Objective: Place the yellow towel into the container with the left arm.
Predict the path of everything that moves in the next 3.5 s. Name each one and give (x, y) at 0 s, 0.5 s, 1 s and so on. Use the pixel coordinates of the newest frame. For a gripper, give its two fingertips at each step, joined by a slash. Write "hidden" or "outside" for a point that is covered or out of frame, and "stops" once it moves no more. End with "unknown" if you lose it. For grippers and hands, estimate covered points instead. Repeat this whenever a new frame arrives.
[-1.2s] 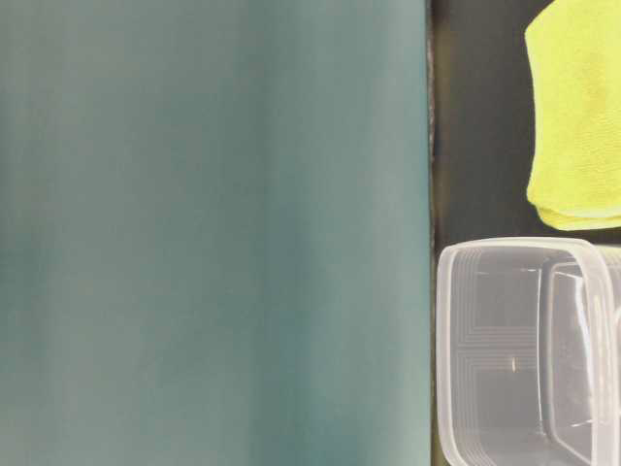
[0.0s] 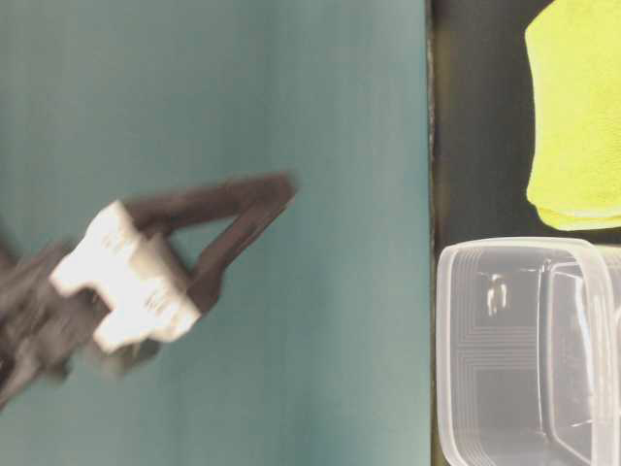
yellow towel: (584, 113) (584, 113) (533, 113) (399, 113) (334, 233) (340, 371) (379, 365) (413, 370)
black and white gripper: (292, 179)/(295, 191) (494, 115)/(496, 135) (555, 83)/(556, 105) (386, 101)/(386, 118) (307, 241)/(307, 255) (317, 391)/(316, 404) (350, 384)/(350, 398) (370, 390)/(370, 404)

